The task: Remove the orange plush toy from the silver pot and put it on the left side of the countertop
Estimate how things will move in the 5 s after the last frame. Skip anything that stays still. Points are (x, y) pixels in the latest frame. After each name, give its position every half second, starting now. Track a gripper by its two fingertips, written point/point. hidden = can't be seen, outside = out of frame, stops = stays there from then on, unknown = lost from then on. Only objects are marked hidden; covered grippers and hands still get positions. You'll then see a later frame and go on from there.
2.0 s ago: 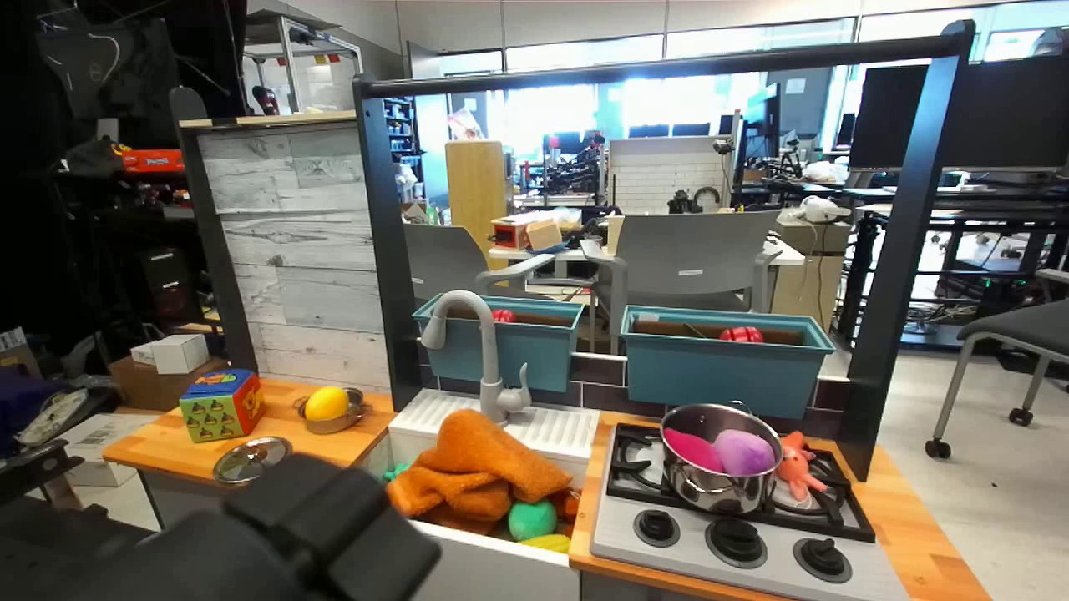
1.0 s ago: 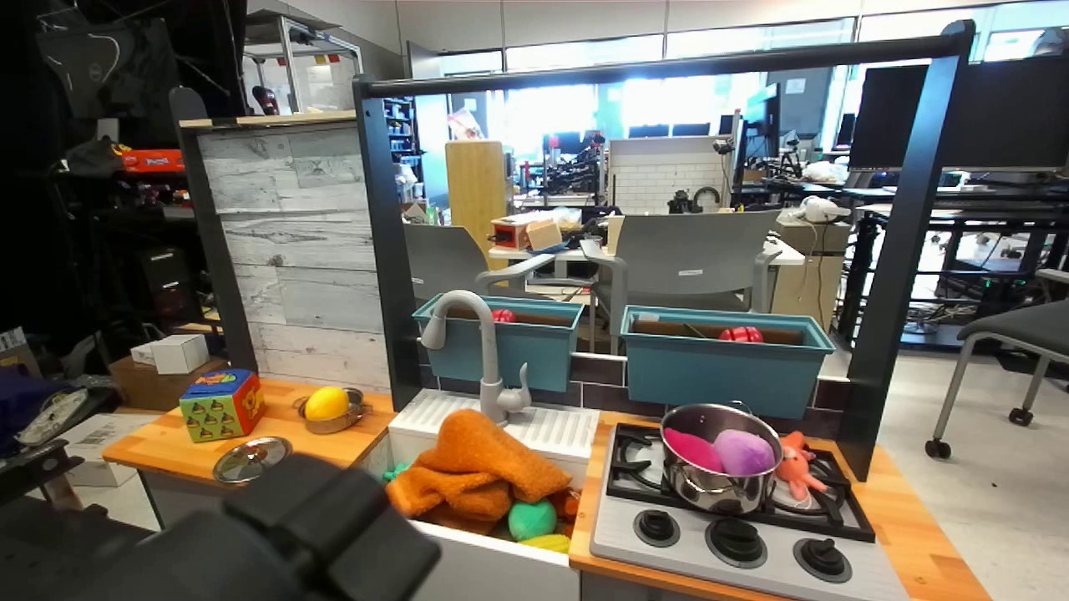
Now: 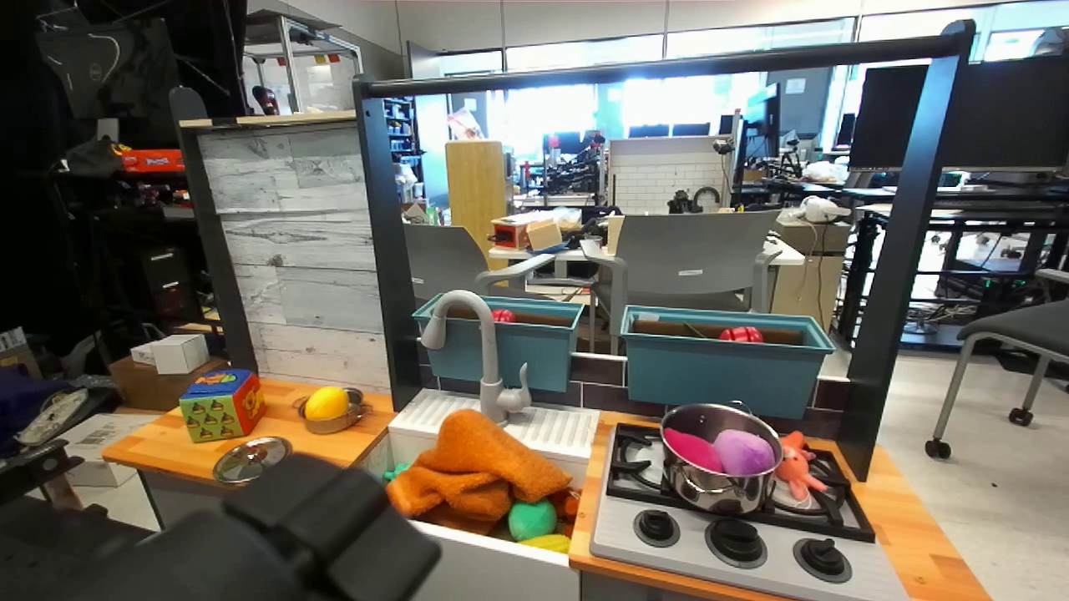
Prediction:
gripper: outside (7, 64)/outside (165, 39)/(95, 34) (254, 145)/(200, 139) (276, 206)/(224, 198) (301, 245)/(247, 236) (337, 298)/(289, 288) (355, 345)/(311, 338) (351, 379)/(305, 378) (359, 384)/(311, 392) (357, 390)/(309, 401)

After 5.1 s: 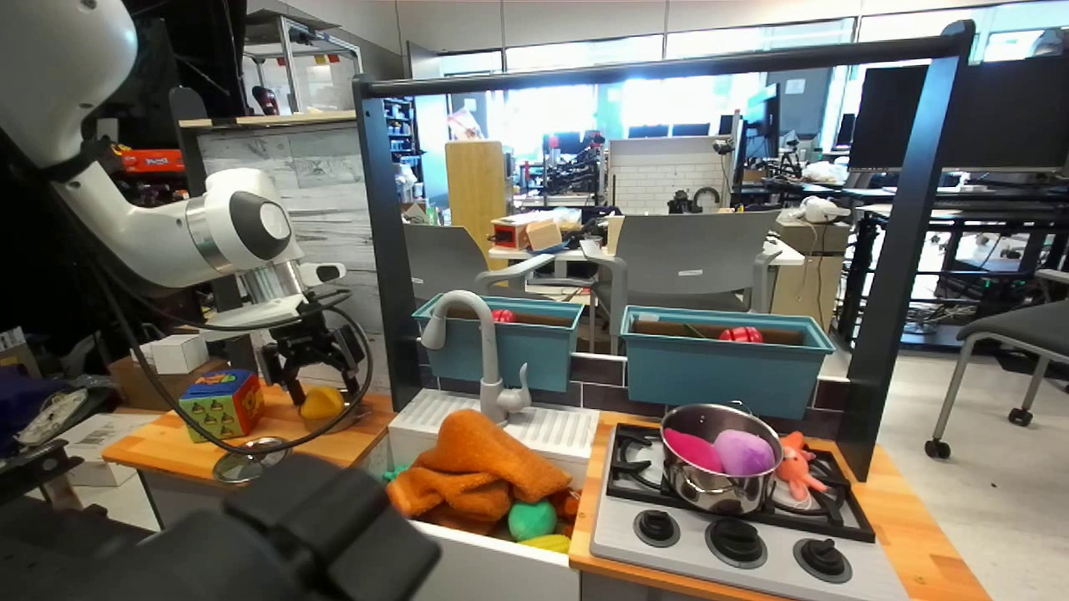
yellow-orange round plush toy: (322, 406) (329, 406) (327, 406) (331, 406) (334, 404) (331, 404) (331, 404) (331, 404) (329, 404) (333, 400) (339, 384)
gripper: (353, 391)/(304, 402) (335, 396)/(290, 406) (339, 389)/(299, 398) (337, 387)/(318, 392) (331, 385)/(330, 386) (343, 382)/(323, 387) (351, 373)/(306, 385) (351, 377)/(305, 388) (349, 408)/(315, 416) (337, 414)/(325, 417) (338, 395)/(330, 397)

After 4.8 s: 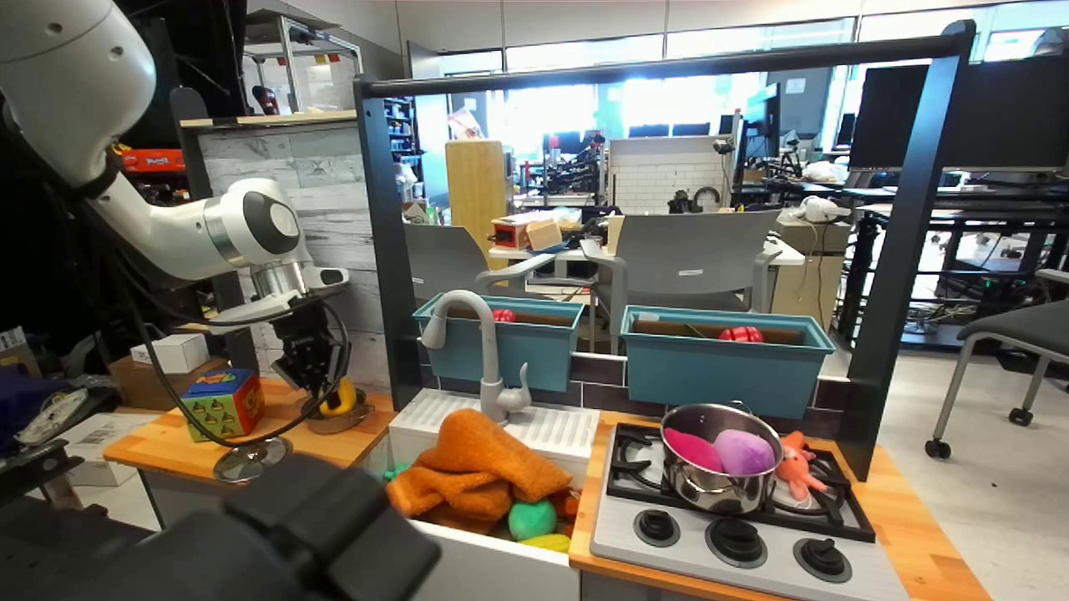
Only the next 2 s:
yellow-orange round plush toy: (336, 397) (338, 366) (280, 368) (241, 371) (271, 380)
gripper: (335, 407)/(326, 409) (342, 372)/(333, 374) (279, 381)/(267, 384) (246, 380)/(233, 384) (269, 367)/(247, 373)

